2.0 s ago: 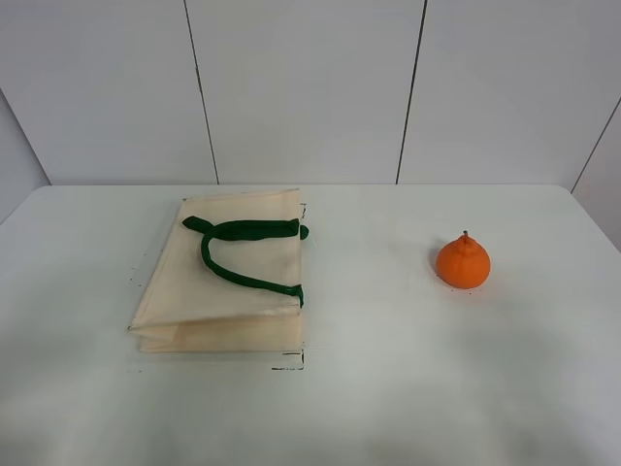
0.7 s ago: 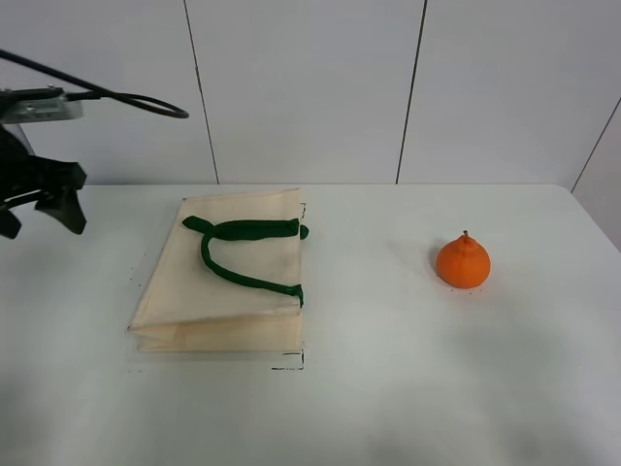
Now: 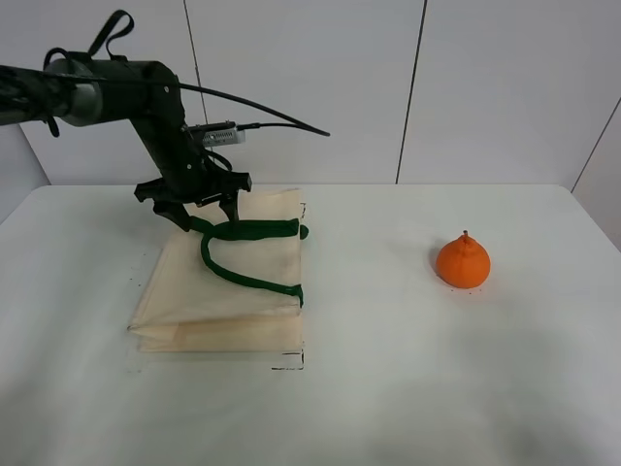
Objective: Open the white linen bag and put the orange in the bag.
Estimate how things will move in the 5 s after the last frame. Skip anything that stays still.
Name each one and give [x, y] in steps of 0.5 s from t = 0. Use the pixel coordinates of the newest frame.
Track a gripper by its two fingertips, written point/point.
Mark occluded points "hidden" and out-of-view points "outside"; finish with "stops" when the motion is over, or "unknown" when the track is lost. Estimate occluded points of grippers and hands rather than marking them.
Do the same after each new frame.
linen bag with green handles: [228, 274] [226, 272] [224, 269] [222, 267] [229, 255] [235, 245] stops
orange: [463, 262] [463, 262] [463, 262] [463, 262] [463, 262] [463, 262] [463, 262] [462, 259] [436, 252] [360, 253] [283, 254]
left gripper: [187, 231]/[235, 226] [189, 203]/[224, 201] [191, 175]/[214, 175] [193, 147]/[203, 150] [191, 101]/[201, 104] [189, 64]/[200, 67] stops
right gripper: outside outside outside outside outside [597, 265]/[605, 269] [475, 254]/[525, 254] [444, 261]/[490, 258] [429, 246]/[454, 239] [351, 236]/[389, 234] [273, 226]/[323, 230]

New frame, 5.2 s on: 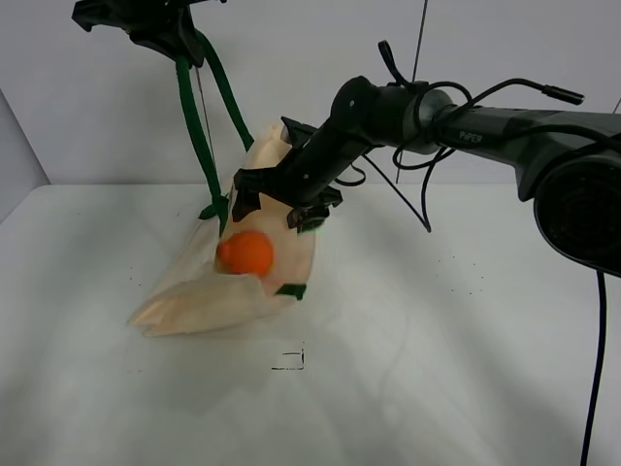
linen bag with green handles: [239, 249] [239, 249] [240, 249] [240, 249] [240, 249] [240, 249] [240, 254] [236, 271] stops
orange: [246, 254] [236, 257] [226, 259] [223, 259] [223, 259] [223, 259] [225, 263] hidden hidden hidden hidden
left gripper: [189, 64]/[200, 67] [189, 64]/[200, 67] [189, 64]/[200, 67] [189, 64]/[200, 67] [189, 64]/[200, 67] [189, 64]/[200, 67] [190, 77]/[202, 79] [231, 179]/[256, 178] [193, 197]/[230, 197] [143, 203]/[190, 203] [92, 217]/[142, 214]
right gripper: [236, 221]/[291, 227] [338, 209]/[396, 212] [439, 196]/[500, 196] [479, 213]/[548, 213] [550, 300]/[605, 299] outside outside outside outside outside outside

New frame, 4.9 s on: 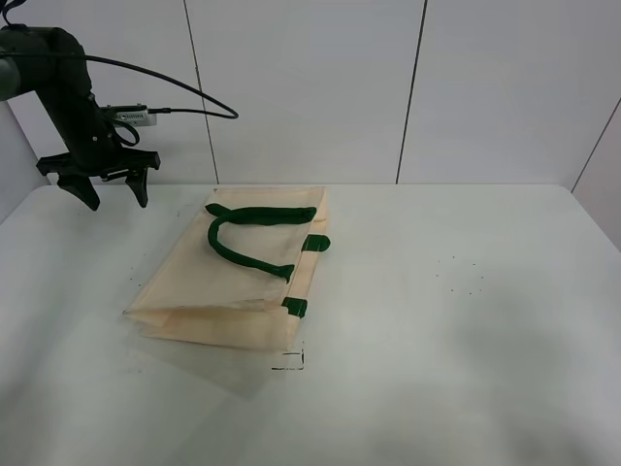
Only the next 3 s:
left gripper: [95, 210]/[144, 207] [75, 255]/[129, 252] outside outside outside outside outside

